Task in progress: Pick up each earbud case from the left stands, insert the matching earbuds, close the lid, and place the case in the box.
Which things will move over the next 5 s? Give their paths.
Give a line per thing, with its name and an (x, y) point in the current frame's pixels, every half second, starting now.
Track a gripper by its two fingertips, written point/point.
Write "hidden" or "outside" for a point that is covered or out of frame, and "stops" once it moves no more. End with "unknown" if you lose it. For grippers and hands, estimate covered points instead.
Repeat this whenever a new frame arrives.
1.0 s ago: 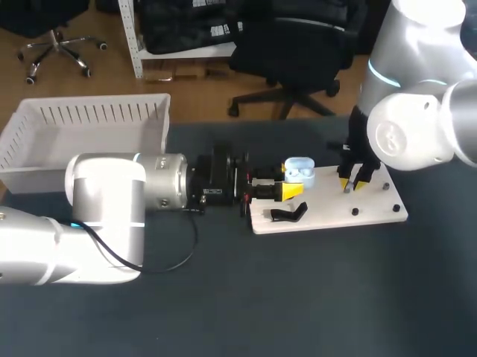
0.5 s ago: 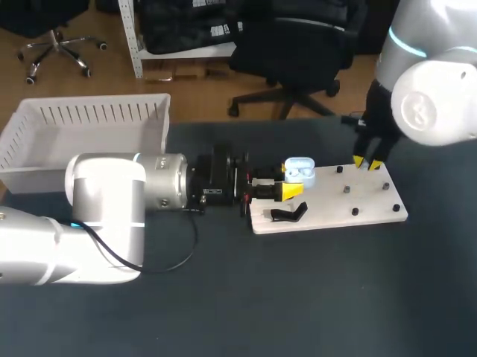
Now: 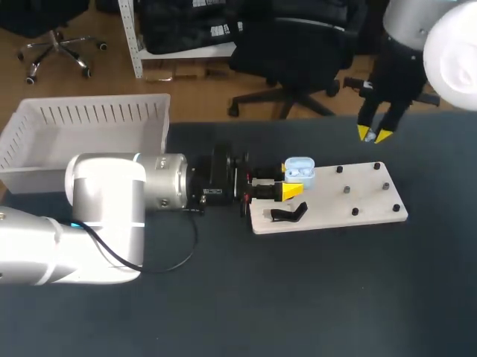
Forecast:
light blue earbud: (370, 138) (312, 150) (296, 154) (279, 157) (287, 161) (290, 166) (293, 165) (295, 166) stops
robot's right gripper: (366, 137)/(375, 139) (311, 151)/(321, 151) (303, 149)/(313, 150) (277, 159)/(286, 157) (284, 164)/(293, 162) (285, 168)/(294, 166) (290, 167)/(298, 165) (291, 168)/(299, 166) stops

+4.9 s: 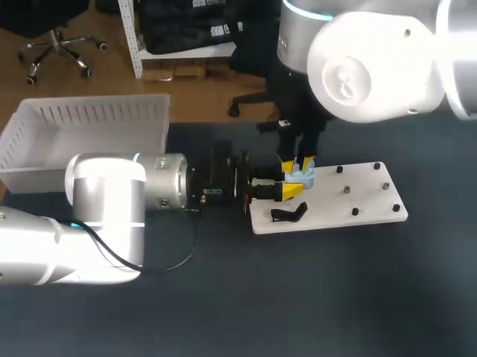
robot's right gripper: (292, 170)/(300, 169) (292, 170)/(300, 168) (291, 171)/(299, 170) (291, 174)/(300, 172) (275, 175)/(316, 166) (300, 169)/(348, 164) (315, 176)/(365, 174) (306, 173)/(356, 171) (307, 151)/(358, 151) (312, 142)/(361, 146) (309, 158)/(357, 161)

